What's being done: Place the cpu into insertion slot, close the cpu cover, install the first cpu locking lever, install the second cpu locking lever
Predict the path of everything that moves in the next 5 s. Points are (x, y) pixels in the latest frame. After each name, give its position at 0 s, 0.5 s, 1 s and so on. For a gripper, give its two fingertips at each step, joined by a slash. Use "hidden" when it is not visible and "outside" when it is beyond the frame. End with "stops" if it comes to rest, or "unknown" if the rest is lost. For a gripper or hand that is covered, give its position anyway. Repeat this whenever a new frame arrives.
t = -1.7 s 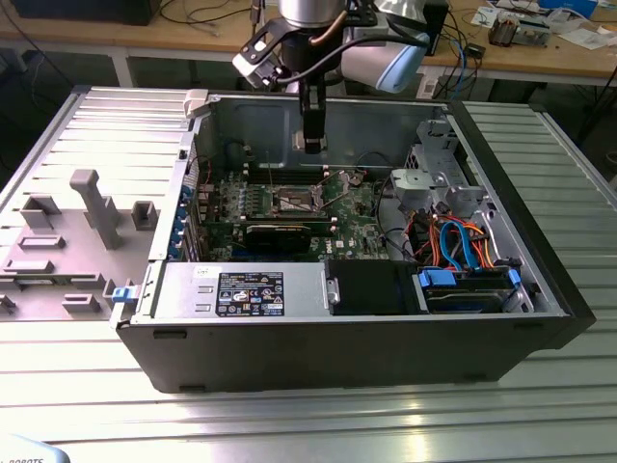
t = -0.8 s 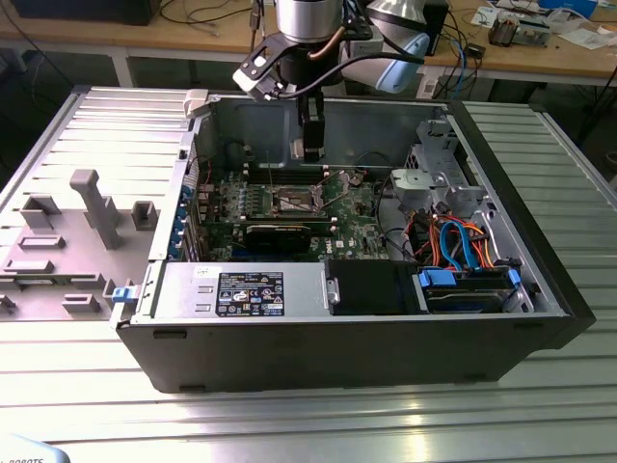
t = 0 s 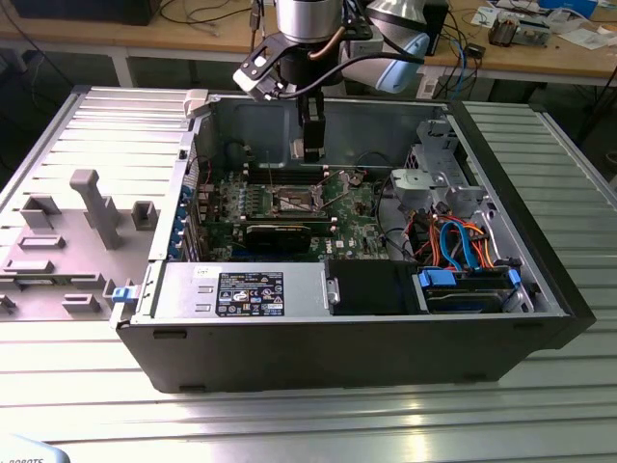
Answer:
silver square CPU: (308, 150) (307, 154) (306, 157) (306, 160) (305, 164) (304, 167) (302, 173) (302, 176) (302, 177) (300, 180) (299, 182)
gripper: (310, 161)/(308, 143) (310, 161)/(308, 143) (310, 168)/(307, 150) (310, 169)/(307, 151) (308, 174)/(306, 155) (307, 179)/(305, 160) (306, 184)/(304, 166) (305, 187)/(304, 169) stops

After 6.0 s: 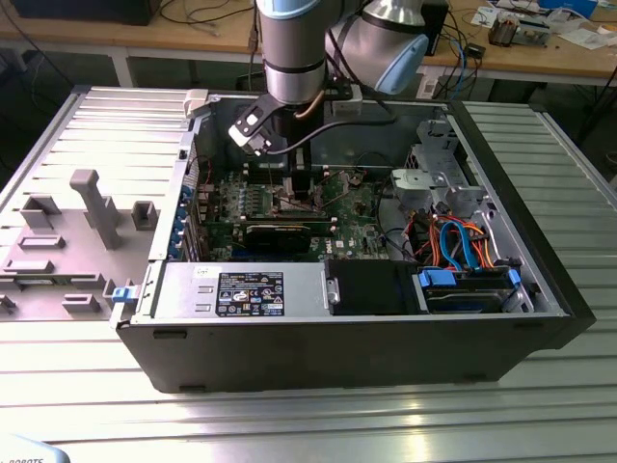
gripper: (301, 198)/(300, 180) (298, 203)/(297, 185) (297, 205)/(296, 187) (297, 205)/(296, 187) (297, 206)/(296, 188) stops

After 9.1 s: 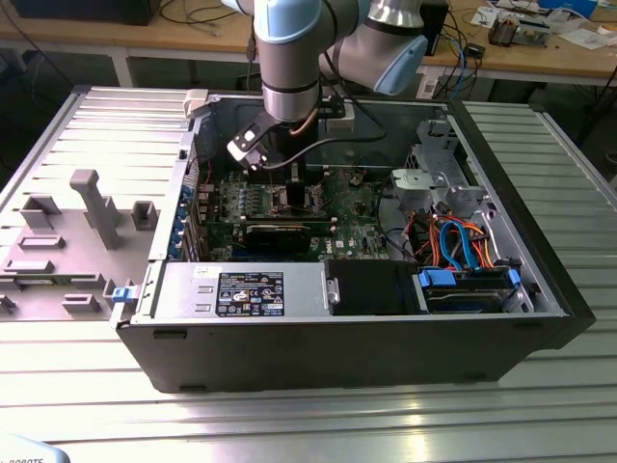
gripper: (297, 212)/(296, 189) (297, 214)/(296, 192) (297, 214)/(296, 191) (297, 210)/(296, 187) (297, 206)/(296, 187) (296, 199)/(296, 194) stops

